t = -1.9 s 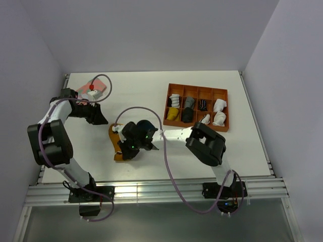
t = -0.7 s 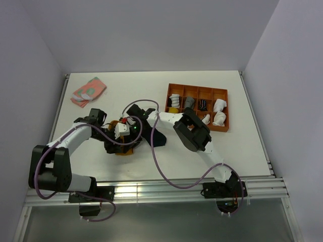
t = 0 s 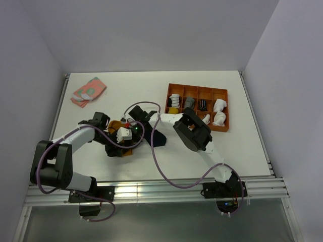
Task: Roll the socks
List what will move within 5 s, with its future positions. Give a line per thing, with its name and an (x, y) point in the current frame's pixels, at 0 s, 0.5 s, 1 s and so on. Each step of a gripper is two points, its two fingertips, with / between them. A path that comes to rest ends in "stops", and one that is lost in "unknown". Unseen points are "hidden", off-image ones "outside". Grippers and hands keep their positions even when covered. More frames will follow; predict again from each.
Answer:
mustard brown sock: (121, 138) (121, 139) (121, 140) (116, 143) (115, 144) (114, 145) (115, 144) (114, 142) (113, 139) (114, 139) (114, 142)
robot's left gripper: (121, 147)/(122, 155) (123, 151)/(123, 152) (121, 151)/(121, 152) (115, 154)/(115, 154) (115, 155)/(115, 155) (114, 155)/(114, 155) (114, 155)/(114, 155) (114, 154)/(114, 154) (114, 141)/(115, 141) (113, 144)/(114, 144) (112, 148)/(113, 148)
robot's right gripper: (125, 153)/(125, 153) (126, 151)/(128, 151) (134, 143)/(138, 143) (132, 146)/(136, 144) (120, 157)/(124, 149) (119, 160)/(122, 151) (116, 161)/(119, 152) (116, 156)/(117, 153) (119, 149)/(120, 147) (119, 151)/(120, 149) (127, 157)/(130, 151)

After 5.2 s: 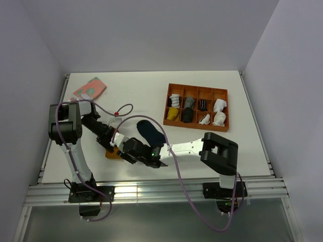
robot's left gripper: (113, 151)/(113, 151) (112, 153)/(113, 153) (113, 154)/(113, 154) (113, 155)/(113, 155) (113, 154)/(113, 154) (114, 146)/(115, 147) (109, 139)/(110, 140) (113, 139)/(114, 139) (115, 139)/(115, 139) (117, 140)/(118, 140) (117, 129)/(118, 130)
robot's right gripper: (125, 155)/(129, 149) (115, 160)/(119, 151) (116, 161)/(120, 153) (116, 161)/(120, 152) (117, 157)/(117, 156) (118, 156)/(118, 155) (119, 156)/(120, 155) (120, 156)/(120, 155) (120, 163)/(120, 161) (121, 159)/(121, 158) (120, 159)/(121, 159)

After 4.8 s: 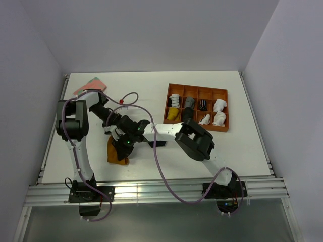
mustard brown sock: (117, 150) (117, 149) (118, 148) (120, 147) (121, 147) (121, 147) (122, 146) (123, 144) (125, 142) (130, 137) (130, 137)
robot's left gripper: (118, 137)/(119, 137) (110, 123)/(111, 123) (96, 127)/(99, 129) (111, 139)/(113, 148) (117, 143)/(118, 152) (119, 145)/(119, 153) (115, 141)/(118, 147) (107, 136)/(111, 138) (116, 137)/(119, 138) (120, 129)/(123, 129) (115, 128)/(119, 132)
robot's right gripper: (120, 159)/(120, 159) (121, 159)/(121, 158) (123, 157)/(123, 157) (124, 156)/(125, 155) (124, 155)/(125, 155) (125, 155)/(126, 155) (125, 155)/(126, 155) (125, 155)/(126, 154) (128, 150)/(129, 150) (134, 145)/(134, 145) (133, 146)/(134, 145)

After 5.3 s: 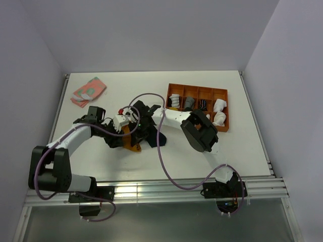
mustard brown sock: (130, 137) (131, 137) (130, 136) (130, 136) (131, 136) (132, 137) (130, 141) (124, 144) (121, 147) stops
robot's left gripper: (119, 137)/(123, 144) (122, 136)/(126, 146) (126, 140)/(128, 152) (128, 139)/(129, 151) (131, 140)/(132, 147) (132, 143)/(132, 148) (128, 148)/(128, 151) (123, 151)/(122, 152) (121, 155)/(121, 156) stops
robot's right gripper: (133, 146)/(134, 145) (133, 146)/(134, 145) (133, 146)/(134, 146) (133, 146)/(134, 146) (134, 145)/(135, 145) (134, 146)/(138, 145) (144, 145)/(150, 143) (138, 139)/(143, 135) (122, 154)/(127, 145) (121, 158)/(125, 148) (120, 161)/(123, 151)

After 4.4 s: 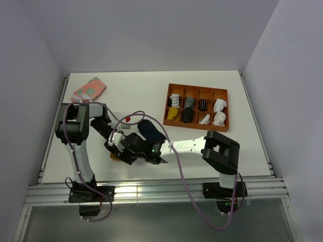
mustard brown sock: (120, 148) (121, 148) (121, 148) (122, 145) (123, 142) (126, 145) (128, 146) (128, 146) stops
robot's left gripper: (121, 156)/(121, 157) (121, 156)/(120, 157) (120, 156)/(120, 157) (120, 154)/(120, 155) (119, 145)/(119, 147) (107, 129)/(108, 131) (102, 121)/(105, 124) (112, 127)/(114, 134) (120, 142)/(121, 152) (125, 143)/(125, 154) (127, 145)/(127, 154)
robot's right gripper: (121, 158)/(125, 148) (120, 162)/(123, 151) (119, 161)/(122, 152) (121, 158)/(122, 153) (123, 155)/(124, 151) (128, 157)/(129, 154) (130, 150)/(132, 147) stops

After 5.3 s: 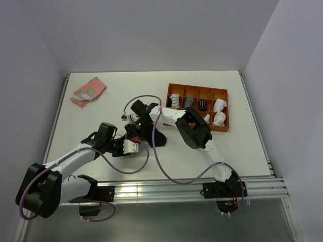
mustard brown sock: (130, 144) (131, 144) (133, 147) (133, 149) (130, 149) (127, 150) stops
robot's left gripper: (128, 146)/(128, 152) (129, 147)/(129, 151) (131, 150)/(131, 153) (131, 149)/(132, 152) (129, 151)/(129, 152) (126, 152)/(126, 153) (125, 152)/(125, 153) (125, 152)/(125, 153) (124, 149)/(125, 149) (118, 127)/(119, 129) (100, 116)/(104, 119)
robot's right gripper: (130, 149)/(132, 149) (131, 149)/(133, 149) (133, 143)/(140, 141) (139, 136)/(148, 133) (144, 137)/(152, 133) (132, 150)/(138, 141) (128, 157)/(133, 146) (128, 157)/(131, 149) (129, 153)/(130, 151) (129, 153)/(131, 151) (129, 151)/(131, 149)

